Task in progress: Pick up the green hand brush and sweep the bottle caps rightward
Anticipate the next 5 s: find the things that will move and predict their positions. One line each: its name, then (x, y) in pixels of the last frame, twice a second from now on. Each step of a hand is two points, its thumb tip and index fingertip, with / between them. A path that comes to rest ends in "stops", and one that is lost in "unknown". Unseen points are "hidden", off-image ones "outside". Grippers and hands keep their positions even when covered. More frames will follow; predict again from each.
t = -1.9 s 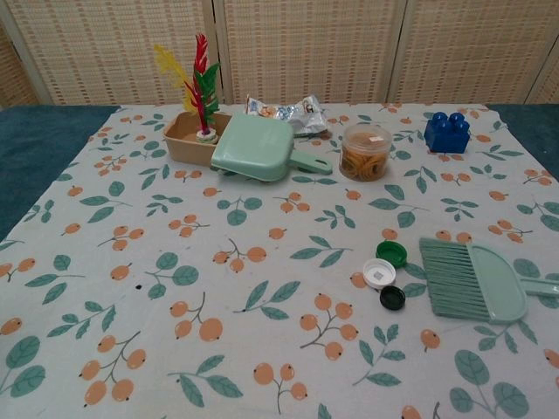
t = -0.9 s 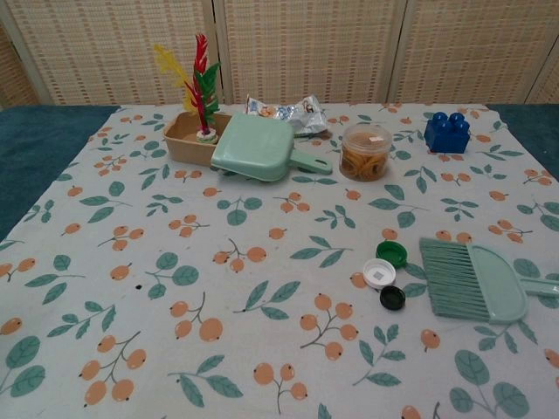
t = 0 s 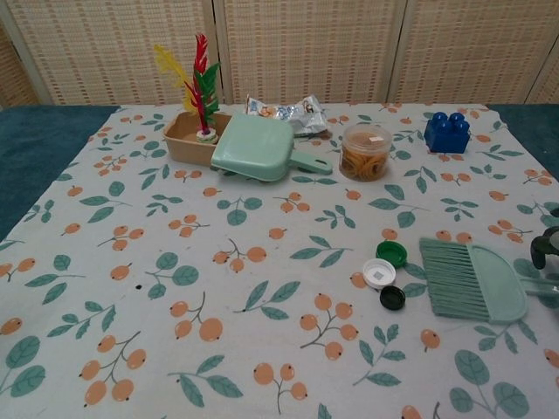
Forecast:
green hand brush: (482, 280) (482, 280) (485, 286) (482, 282) (497, 267) (462, 253) (376, 276) (379, 284) (408, 264) (446, 235) (475, 214)
right robot hand: (551, 212)/(539, 266) (546, 219)/(537, 277) (546, 230)/(539, 282) (557, 220)/(537, 276) (557, 179)/(555, 251) (509, 112)/(522, 211) (380, 121)/(404, 215) (364, 146)/(392, 227) (390, 141)/(419, 214) (426, 121)/(454, 189) (459, 110)/(483, 174)

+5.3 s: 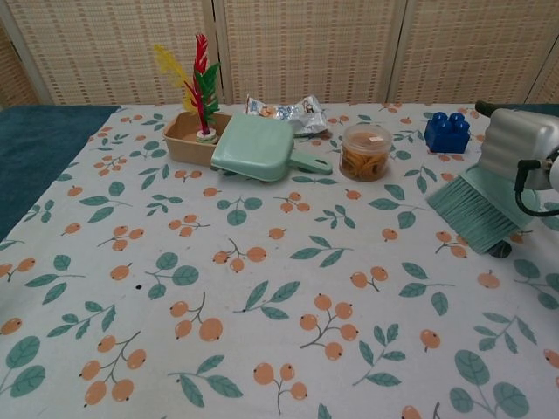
green hand brush: (490, 203) (532, 194) (542, 188) (531, 188) (539, 212) (530, 202) (525, 209) (532, 205) (540, 190) (524, 168) (486, 228)
black bottle cap: (499, 248) (540, 249) (543, 250) (543, 250) hidden (543, 250) (543, 250) hidden hidden (557, 219) (557, 219)
right robot hand: (477, 106)/(499, 166) (528, 93)/(545, 158) (546, 82)/(557, 150) (531, 78)/(557, 146) (504, 112)/(547, 170) (492, 106)/(536, 163) (489, 110)/(530, 168) (494, 113)/(535, 167) (506, 99)/(543, 152) (521, 49)/(539, 123) (553, 79)/(538, 175)

